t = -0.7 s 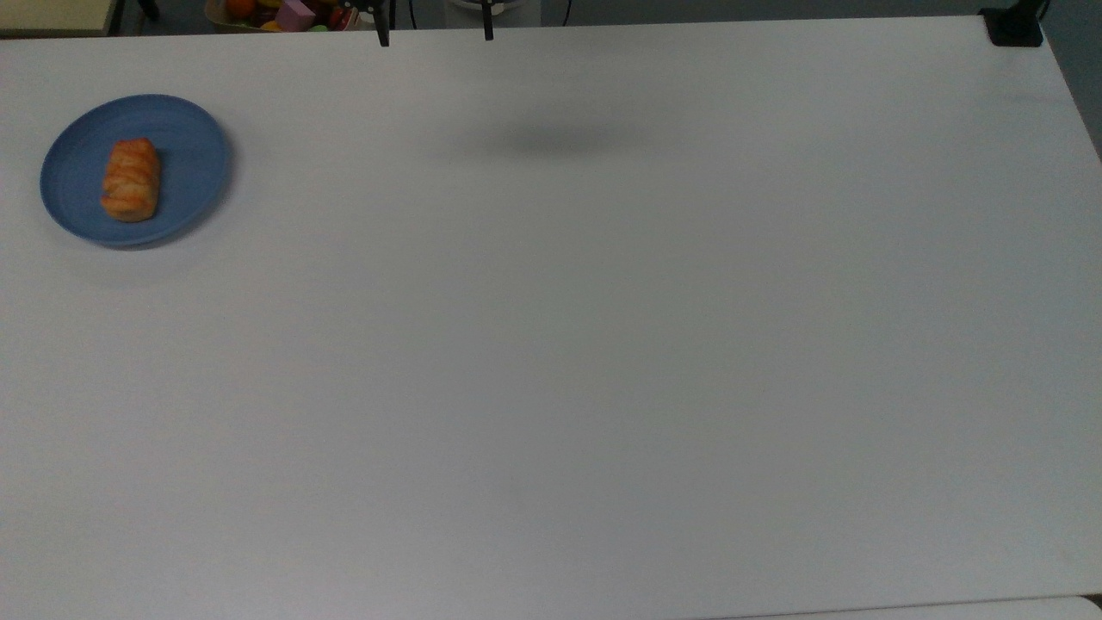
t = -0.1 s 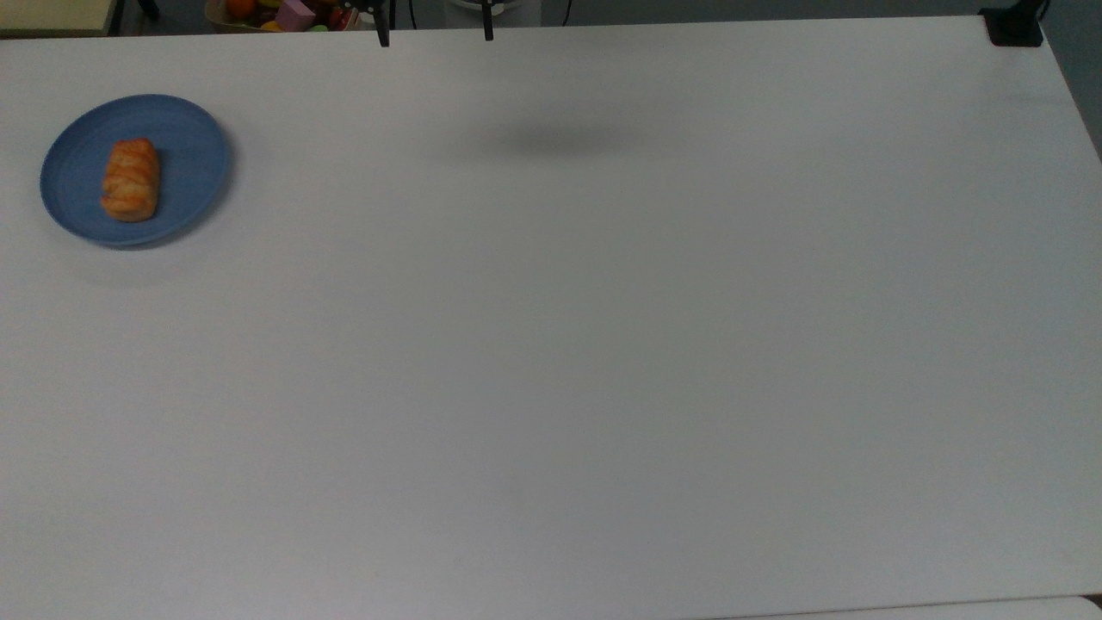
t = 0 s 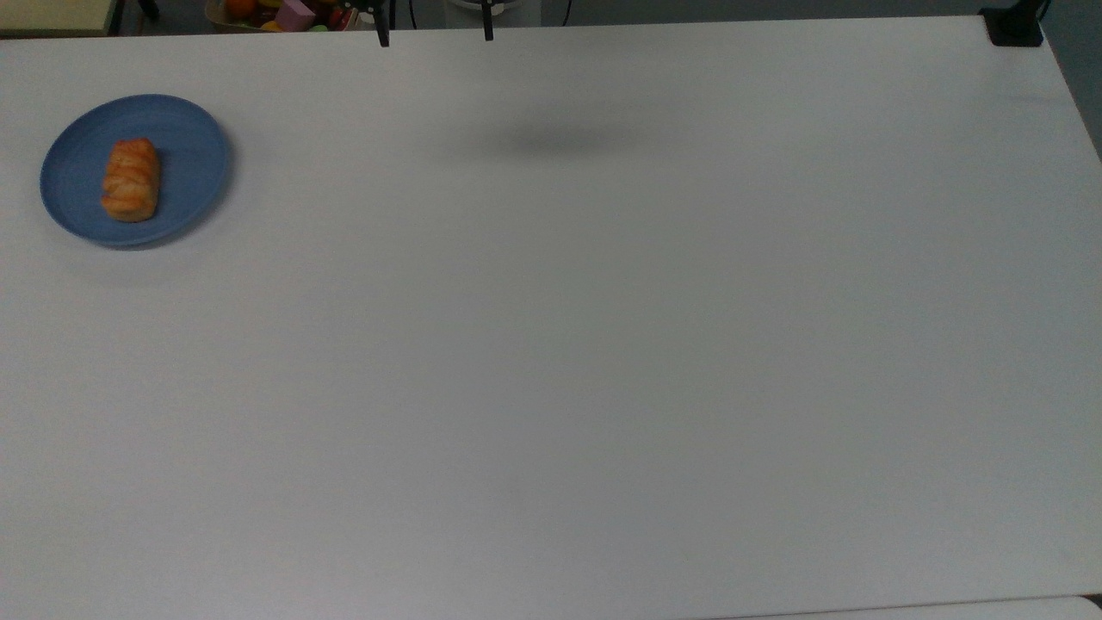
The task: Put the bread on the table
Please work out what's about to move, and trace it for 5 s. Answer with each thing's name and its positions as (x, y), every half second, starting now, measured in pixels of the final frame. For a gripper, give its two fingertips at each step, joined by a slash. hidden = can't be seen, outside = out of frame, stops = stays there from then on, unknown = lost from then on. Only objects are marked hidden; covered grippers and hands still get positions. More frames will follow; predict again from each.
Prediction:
black robot gripper: (384, 45)/(489, 38) (386, 54)/(489, 49) (339, 83)/(442, 81) (281, 112)/(382, 114) (135, 109)/(233, 115) (81, 126)/(176, 130) (80, 149)/(167, 152) (87, 170)/(169, 173) (91, 173)/(159, 179) (107, 171)/(152, 181) (104, 160)/(148, 171)

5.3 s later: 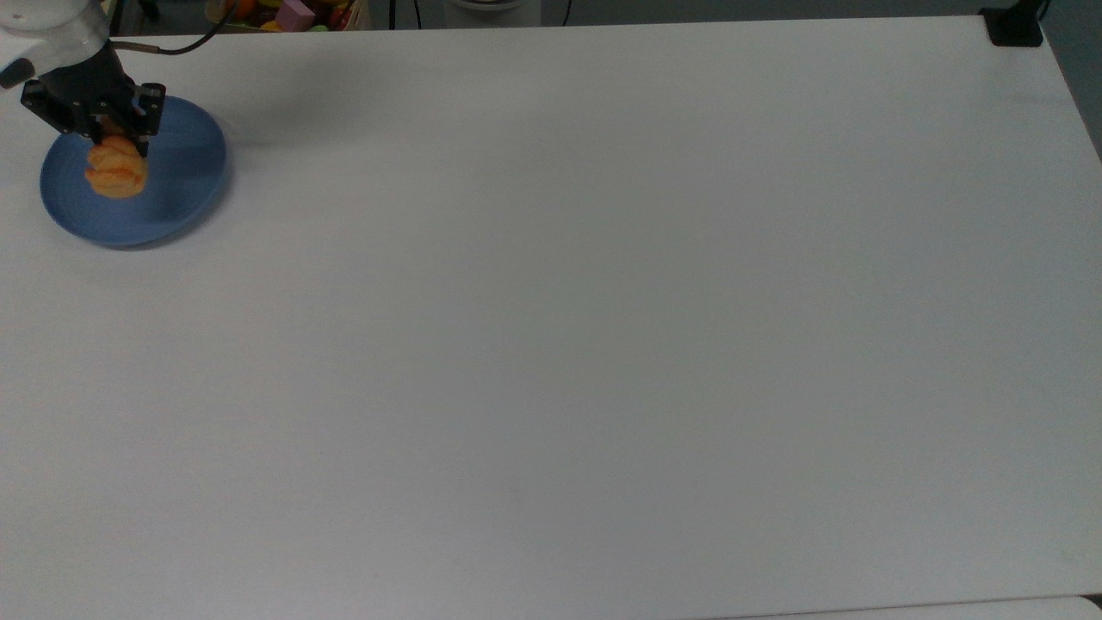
golden-brown bread roll: (117, 157) (169, 193) (338, 284) (458, 362) (487, 392) (499, 401) stops
black robot gripper: (98, 143)/(143, 155) (145, 176)/(201, 193) (314, 270)/(369, 281) (437, 353)/(485, 362) (457, 382)/(512, 387) (448, 388)/(527, 386) (426, 358)/(520, 358) (358, 169)/(463, 171) outside outside (424, 41)/(529, 38)

